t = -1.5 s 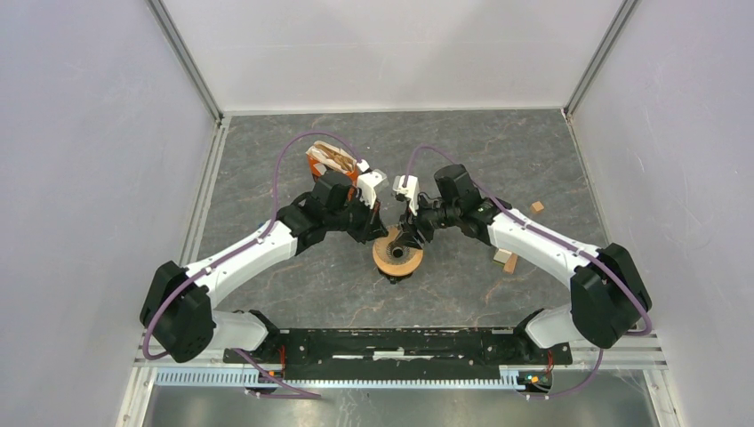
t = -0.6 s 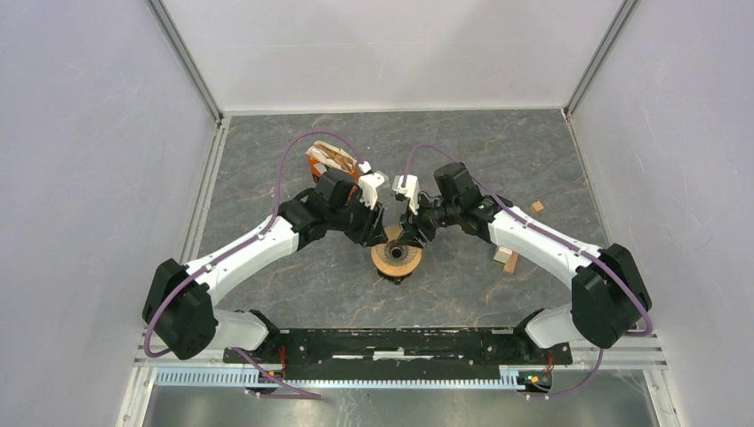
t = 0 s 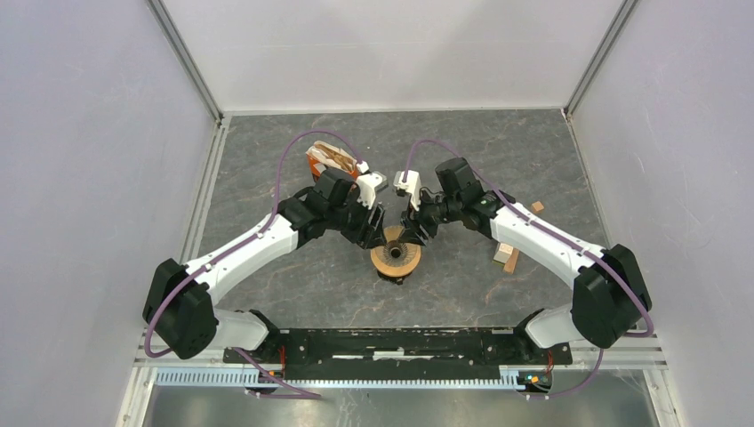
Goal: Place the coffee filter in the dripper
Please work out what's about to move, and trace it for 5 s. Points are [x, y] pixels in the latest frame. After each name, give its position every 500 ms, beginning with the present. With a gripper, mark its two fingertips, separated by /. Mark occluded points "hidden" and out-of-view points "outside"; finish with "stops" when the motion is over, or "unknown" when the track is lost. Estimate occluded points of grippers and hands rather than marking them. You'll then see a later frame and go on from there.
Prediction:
robot's left gripper: [371, 231]/[385, 241] [372, 225]/[389, 237] [376, 224]/[386, 232] [383, 228]/[387, 231] [385, 229]/[387, 230] [386, 231]/[386, 231] [387, 232]/[387, 232] [387, 233]/[387, 233] [387, 232]/[387, 232] [384, 232]/[388, 236] [379, 229]/[389, 237]

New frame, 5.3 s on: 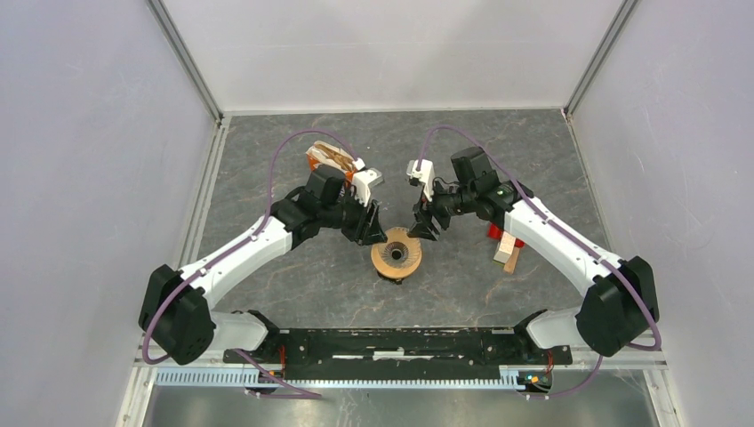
robot's left gripper: [378, 231]/[386, 238] [382, 235]/[384, 236] [384, 235]/[384, 235] [383, 234]/[383, 234] [382, 234]/[382, 234] [382, 234]/[382, 234] [381, 234]/[381, 234] [378, 232]/[382, 236] [374, 230]/[384, 240] [373, 210]/[388, 223] [320, 158]/[340, 162]
robot's right gripper: [408, 233]/[414, 212] [411, 239]/[413, 226] [409, 237]/[410, 233] [407, 234]/[408, 231] [405, 233]/[406, 230] [405, 233]/[406, 230] [404, 233]/[405, 228] [403, 236]/[406, 223] [402, 235]/[406, 218] [402, 225]/[407, 207] [417, 208]/[425, 189]

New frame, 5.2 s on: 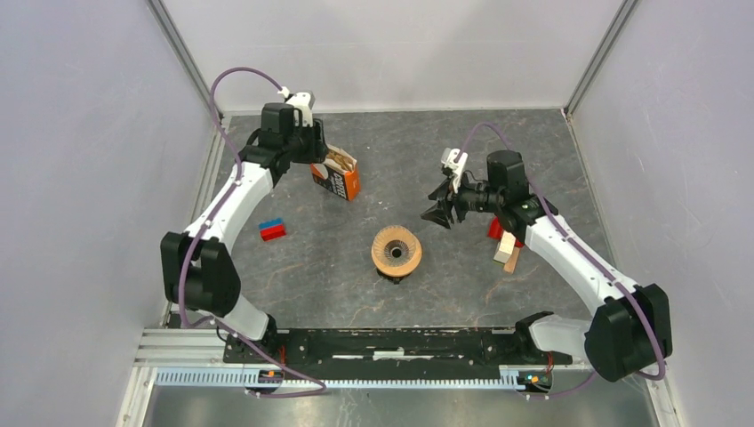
robot's left gripper: [311, 149]/[326, 150] [309, 152]/[322, 151] [314, 151]/[323, 151] [317, 150]/[318, 150] [318, 147]/[318, 147] [310, 131]/[316, 130] [311, 152]/[322, 151] stops

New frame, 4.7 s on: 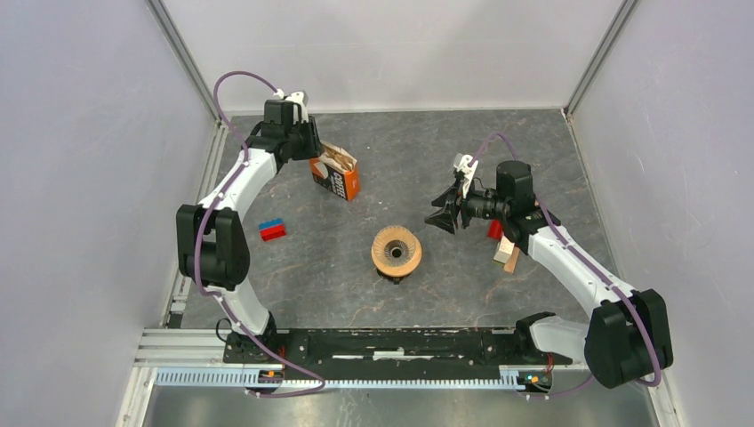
robot's left gripper: [313, 150]/[322, 149] [314, 153]/[323, 152] [317, 152]/[321, 152] [320, 150]/[320, 150] [312, 135]/[312, 135] [308, 130]/[313, 130] [311, 148]/[322, 146] [315, 146]/[320, 145] [319, 146]/[319, 146] [315, 132]/[315, 132] [314, 129]/[316, 129]

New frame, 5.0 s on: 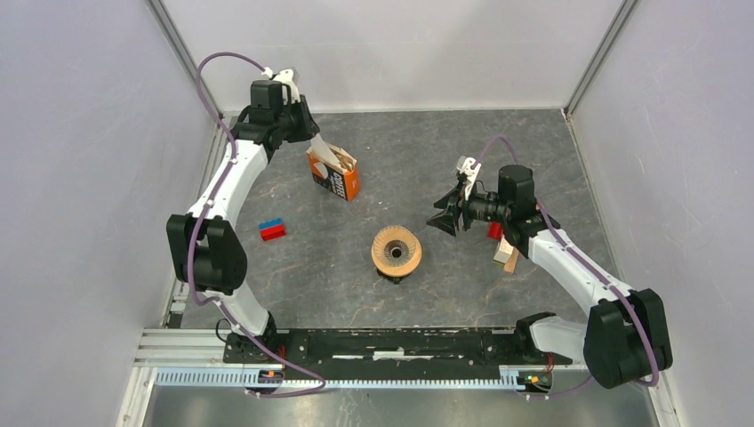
white paper coffee filter: [324, 153] [324, 155] [324, 157] [322, 156] [319, 149] [318, 140] [354, 171] [390, 202] [411, 154] stops
robot's left gripper: [312, 130]/[318, 129] [307, 131]/[327, 128] [314, 140]/[326, 138] [322, 138]/[322, 138] [319, 134]/[319, 134] [310, 113]/[310, 113] [374, 180]/[374, 180] [385, 195]/[385, 195] [377, 158]/[390, 173] [388, 137]/[405, 131] [393, 144]/[407, 135]
robot's right gripper: [427, 220]/[434, 205] [427, 221]/[434, 205] [427, 222]/[434, 206] [427, 222]/[434, 206] [427, 222]/[434, 206] [427, 222]/[434, 205] [410, 214]/[412, 178] [400, 232]/[398, 220] [416, 172]/[416, 172] [424, 167]/[424, 167] [423, 167]/[423, 167]

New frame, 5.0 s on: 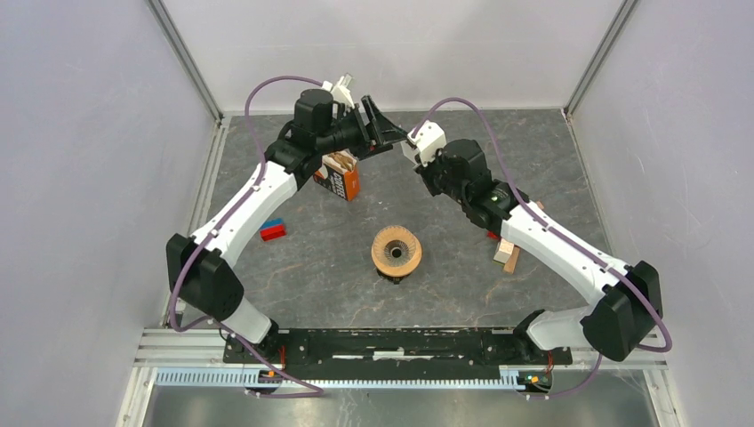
white paper coffee filter: [410, 149] [409, 151] [410, 149] [407, 151] [415, 162] [417, 179] [415, 200] [404, 210] [402, 215] stops
robot's left gripper: [393, 145]/[408, 135] [404, 146]/[413, 139] [412, 141]/[412, 141] [401, 142]/[401, 142] [407, 155]/[407, 155] [403, 169]/[403, 169] [406, 200]/[406, 200] [390, 191]/[390, 213] [390, 197]/[390, 207] [391, 193]/[391, 209] [393, 189]/[393, 203]
robot's right gripper: [423, 167]/[423, 167] [420, 170]/[420, 170] [418, 170]/[419, 170] [421, 177]/[439, 155] [414, 195]/[428, 163] [427, 187]/[438, 149] [422, 194]/[422, 192] [415, 212]/[415, 212] [414, 221]/[414, 221] stops

